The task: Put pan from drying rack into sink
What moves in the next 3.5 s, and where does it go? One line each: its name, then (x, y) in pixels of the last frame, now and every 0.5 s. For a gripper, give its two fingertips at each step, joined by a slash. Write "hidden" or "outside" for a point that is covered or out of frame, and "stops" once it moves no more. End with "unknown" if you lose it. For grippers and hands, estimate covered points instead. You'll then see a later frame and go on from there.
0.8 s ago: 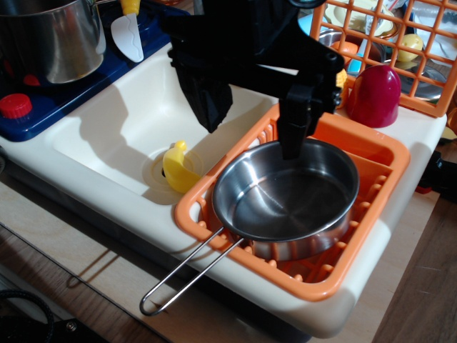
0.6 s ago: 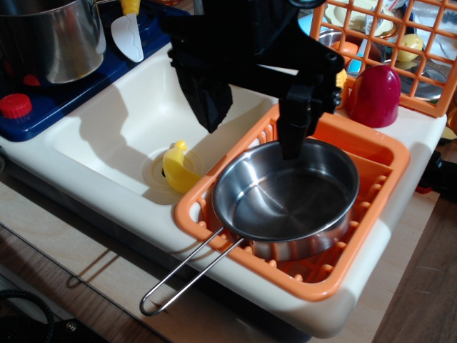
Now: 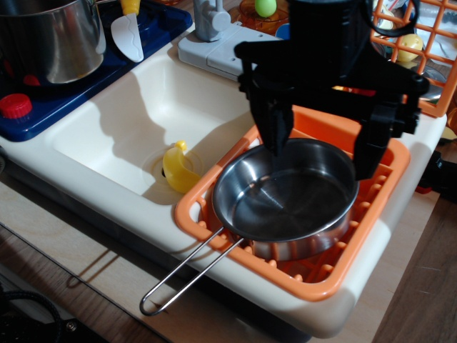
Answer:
small steel pan with wire handle: (281, 202) (281, 202) (281, 202) (275, 193) (241, 145) (190, 99) (139, 99) (169, 152)
black robot gripper: (276, 156)/(363, 179) (310, 174)/(395, 193) (306, 209)/(388, 230) (321, 211)/(366, 223) (292, 163)/(322, 173) (245, 118)/(260, 126) (181, 116)/(193, 124) (176, 122)/(206, 139)

